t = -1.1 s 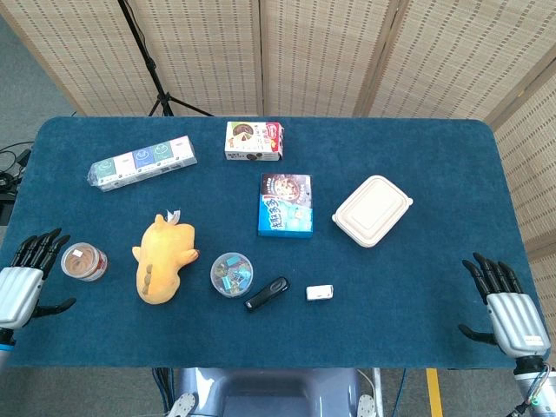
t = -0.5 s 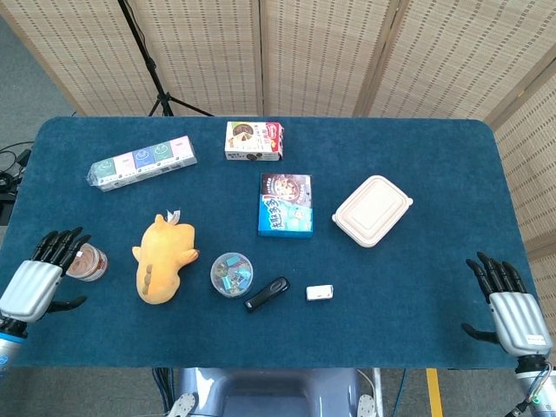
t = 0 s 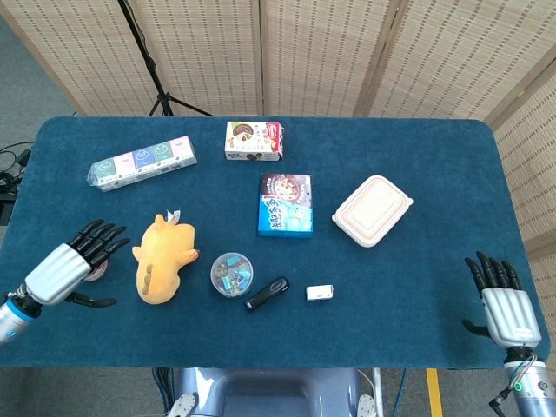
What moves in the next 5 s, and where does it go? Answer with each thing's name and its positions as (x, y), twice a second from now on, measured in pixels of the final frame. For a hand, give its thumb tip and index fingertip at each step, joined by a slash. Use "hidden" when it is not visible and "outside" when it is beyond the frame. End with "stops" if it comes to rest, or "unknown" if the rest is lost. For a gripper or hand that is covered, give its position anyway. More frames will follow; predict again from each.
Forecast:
yellow plush toy: (163, 258) (163, 258) (163, 258) (163, 256) (163, 252) (163, 254) (165, 256) (167, 254) (168, 244) (167, 248) (166, 253)
left robot hand: (117, 301)/(129, 240) (150, 321)/(183, 264) (171, 317)/(206, 265) (182, 306)/(211, 257) (192, 286)/(213, 237) (185, 284)/(208, 230) (180, 294)/(205, 239) (182, 296)/(203, 247) (188, 267)/(200, 218) (182, 282)/(201, 229) (182, 298)/(207, 245)
right robot hand: (462, 321)/(466, 258) (473, 311)/(484, 251) (483, 307)/(499, 247) stops

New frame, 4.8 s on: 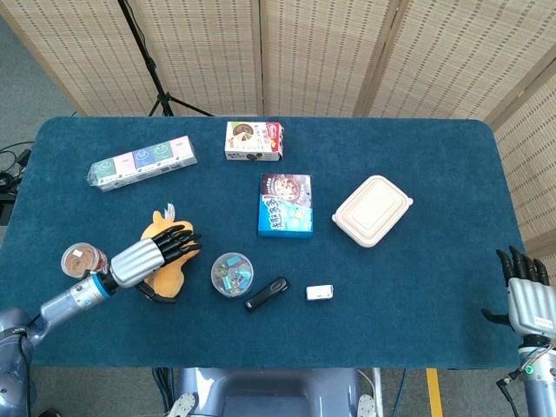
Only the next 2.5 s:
yellow plush toy: (167, 253) (165, 254) (163, 241) (169, 257) (165, 257) (163, 257)
left robot hand: (175, 301)/(202, 246) (193, 294)/(213, 244) (189, 250)/(195, 202) (178, 262)/(193, 204) (146, 273)/(151, 211) (127, 280)/(126, 215)
right robot hand: (482, 310)/(497, 250) (482, 308)/(498, 248) (480, 308)/(495, 248) (478, 308)/(493, 248) (473, 310)/(485, 249) (470, 311)/(480, 249)

